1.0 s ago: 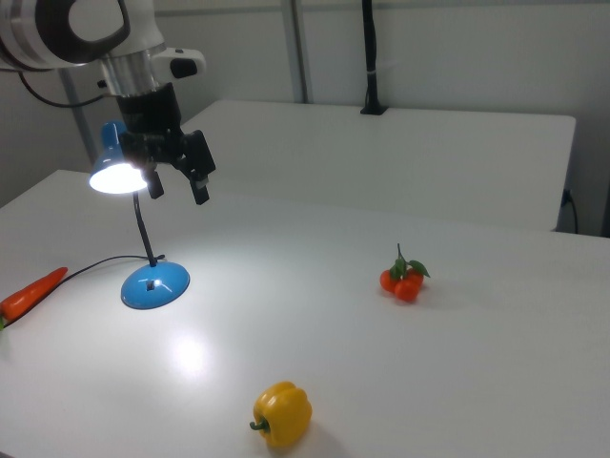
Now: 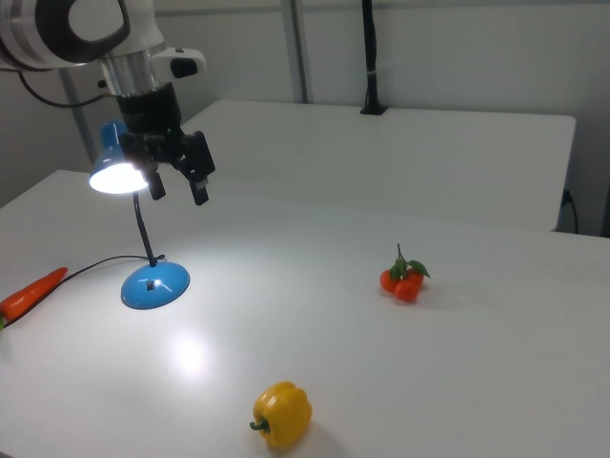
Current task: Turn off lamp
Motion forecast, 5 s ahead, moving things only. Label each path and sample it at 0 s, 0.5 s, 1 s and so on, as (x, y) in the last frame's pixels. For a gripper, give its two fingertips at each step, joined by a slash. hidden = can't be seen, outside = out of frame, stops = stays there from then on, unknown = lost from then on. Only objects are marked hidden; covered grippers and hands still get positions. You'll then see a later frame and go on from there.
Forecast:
gripper: (204, 203)/(165, 198) (193, 208)/(180, 206) (183, 209)/(182, 209) (170, 224)/(169, 224) (161, 252)/(161, 252) (159, 272)/(158, 272) (153, 287)/(153, 287) (153, 288)/(152, 288) (158, 288)/(157, 288) (159, 287)/(158, 287) (152, 305)/(151, 306)

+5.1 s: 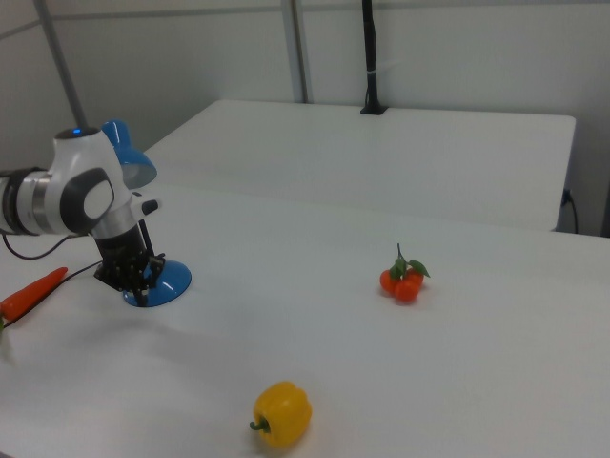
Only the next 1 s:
gripper: (148, 304)/(148, 304) (159, 272)/(158, 272) (175, 218)/(170, 218)

